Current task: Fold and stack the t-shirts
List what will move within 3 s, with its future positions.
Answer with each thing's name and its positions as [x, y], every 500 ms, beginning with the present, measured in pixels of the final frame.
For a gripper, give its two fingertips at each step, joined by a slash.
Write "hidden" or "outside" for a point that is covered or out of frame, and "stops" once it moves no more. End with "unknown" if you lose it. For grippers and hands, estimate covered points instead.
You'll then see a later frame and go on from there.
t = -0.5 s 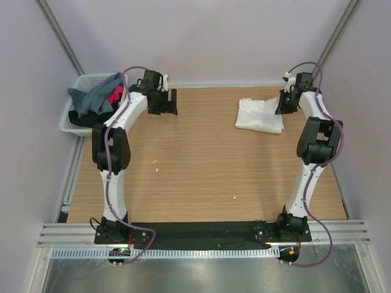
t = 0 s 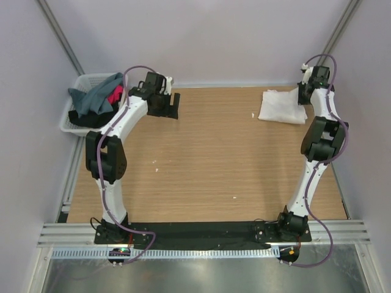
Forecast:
folded white t-shirt: [283, 106] [288, 103] [292, 101] stops
robot's left gripper: [161, 116]/[177, 118] [159, 120]/[176, 123] [162, 120]/[179, 125] [161, 120]/[179, 125] [155, 102]/[176, 108] [133, 132]/[154, 135] [129, 147]/[148, 143]
robot's right gripper: [300, 103]/[300, 103] [304, 103]/[305, 103] [308, 98]/[308, 98] [309, 92]/[324, 91] [292, 92]/[314, 94] [280, 140]/[302, 146] [288, 142]/[311, 149]

